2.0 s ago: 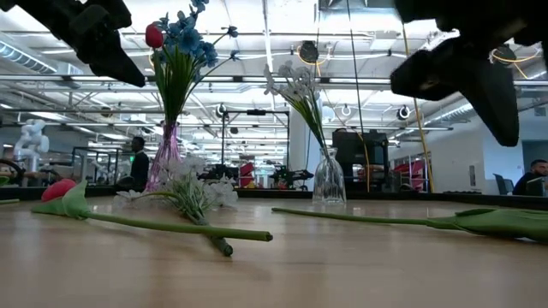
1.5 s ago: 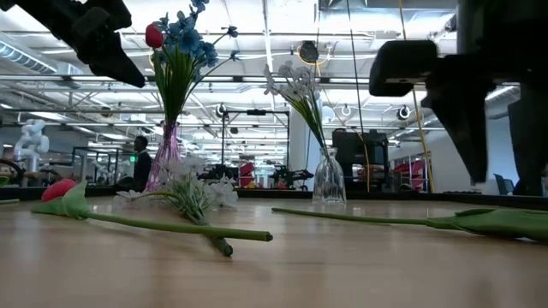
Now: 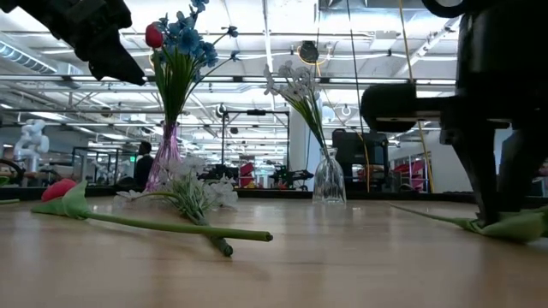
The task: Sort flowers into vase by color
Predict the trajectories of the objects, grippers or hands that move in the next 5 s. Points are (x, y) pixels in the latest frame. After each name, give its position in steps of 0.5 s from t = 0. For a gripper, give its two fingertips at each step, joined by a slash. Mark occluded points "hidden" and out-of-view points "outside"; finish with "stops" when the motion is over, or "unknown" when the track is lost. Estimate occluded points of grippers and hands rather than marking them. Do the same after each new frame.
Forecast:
white tulip: (501, 224) (398, 185) (352, 104) (364, 92) (370, 79) (356, 54) (341, 63) (330, 82) (325, 92) (321, 101) (319, 104)
robot's left gripper: (141, 82)/(140, 75) (141, 82)/(140, 75) (141, 82)/(140, 75) (141, 82)/(140, 75) (153, 72)/(152, 65) (152, 73)/(152, 66) (144, 83)/(144, 76) (140, 87)/(141, 80) stops
robot's right gripper: (497, 249)/(495, 248) (413, 196)/(413, 196) (328, 80)/(328, 80) (390, 74)/(390, 74) (374, 81)/(374, 81) (354, 39)/(354, 39) (340, 45)/(340, 45) (330, 67)/(330, 67) (321, 91)/(321, 91) (320, 91)/(322, 96) (339, 64)/(343, 73)

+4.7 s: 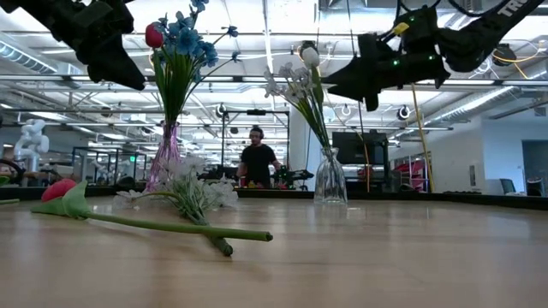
bunch of small white flowers: (190, 198) (190, 198) (190, 198) (190, 198) (190, 198) (190, 198) (190, 198) (192, 199) (198, 201) (256, 153) (342, 71)
red tulip: (118, 214) (118, 214) (118, 214) (118, 214) (118, 214) (118, 214) (118, 214) (120, 214) (124, 213) (129, 215) (130, 216)
robot's right gripper: (323, 82)/(326, 91) (344, 49)/(347, 58) (282, 56)/(283, 56) (271, 115)/(271, 115) (224, 145)/(224, 146) (206, 152)/(231, 163) (182, 176)/(220, 191) (185, 177)/(219, 189) (201, 237)/(229, 236) (292, 187)/(293, 187) (380, 81)/(380, 81)

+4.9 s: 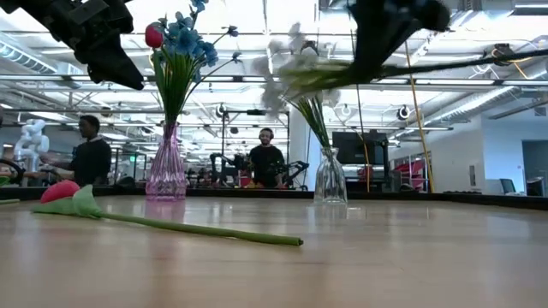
bunch of small white flowers: (334, 75) (358, 52) (360, 33) (347, 40) (336, 51) (331, 73) (325, 86) (321, 93) (318, 96) stops
robot's right gripper: (361, 83)/(361, 83) (370, 68)/(370, 69) (368, 41)/(368, 41) (349, 56)/(349, 56) (329, 79)/(329, 79) (326, 95)/(326, 95) (323, 108)/(323, 108) (320, 112)/(321, 115) (323, 107)/(325, 114) (349, 98)/(354, 101) (354, 83)/(356, 84)

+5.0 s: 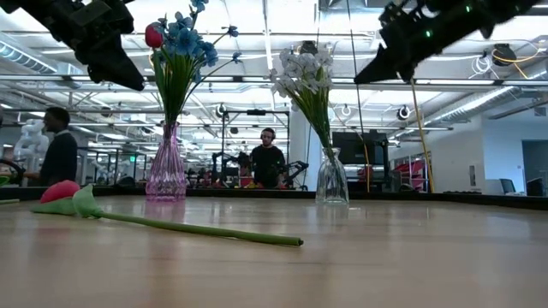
red tulip: (130, 216) (130, 216) (130, 216) (130, 216) (130, 216) (159, 213) (196, 210) (232, 207) (279, 187) (327, 162) (362, 161)
robot's left gripper: (140, 87)/(140, 80) (134, 71)/(130, 61) (111, 51)/(96, 36) (73, 90)/(58, 78) (73, 90)/(59, 78) (74, 90)/(60, 79) (74, 97)/(61, 87) (74, 98)/(62, 87) (73, 99)/(61, 88) (67, 100)/(53, 90) (65, 103)/(51, 93)
robot's right gripper: (353, 82)/(355, 83) (320, 62)/(320, 62) (291, 61)/(291, 61) (203, 52)/(203, 52) (110, 122)/(113, 124) (83, 177)/(113, 183) (99, 204)/(125, 206) (211, 218)/(212, 218) (319, 186)/(319, 186) (338, 132)/(338, 132) (366, 162)/(366, 162)

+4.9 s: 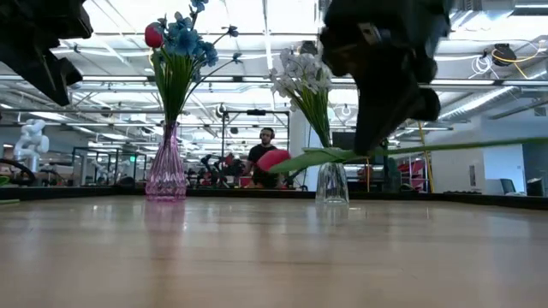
red tulip: (360, 154) (370, 188) (377, 208) (377, 208) (377, 208) (377, 208) (378, 199) (387, 188) (414, 175) (409, 144) (407, 135)
robot's left gripper: (64, 103)/(50, 93) (78, 91)/(66, 79) (80, 92)/(70, 80) (99, 88)/(93, 78) (96, 88)/(90, 77) (97, 89)/(91, 78) (110, 87)/(106, 77) (121, 98)/(123, 88) (129, 103)/(135, 98) (144, 113)/(151, 110) (148, 105)/(155, 105)
robot's right gripper: (360, 154)/(360, 154) (383, 190)/(383, 190) (374, 180)/(376, 184) (352, 188)/(354, 185) (351, 188)/(357, 186) (369, 220)/(372, 215) (375, 222)/(375, 221) (396, 193)/(396, 193) (443, 199)/(443, 199) (372, 121)/(372, 121) (365, 113)/(365, 113)

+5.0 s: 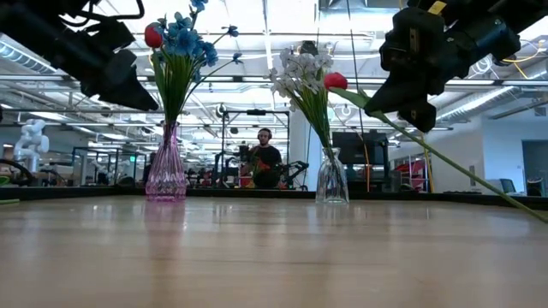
red tulip: (407, 135) (348, 66) (327, 46) (290, 26) (228, 13) (205, 13) (187, 17) (188, 21) (188, 22) (185, 47) (189, 66)
robot's left gripper: (148, 105)/(155, 105) (156, 107)/(164, 104) (161, 115)/(170, 112) (171, 107)/(180, 104) (171, 107)/(180, 104) (171, 107)/(180, 104) (172, 105)/(181, 102) (175, 104)/(180, 102) (178, 100)/(180, 99) (177, 92)/(178, 91) (176, 94)/(177, 93)
robot's right gripper: (365, 113)/(365, 113) (335, 56)/(335, 56) (324, 14)/(324, 14) (286, 9)/(286, 9) outside outside outside outside outside (186, 1)/(186, 1) (183, 49)/(184, 49)

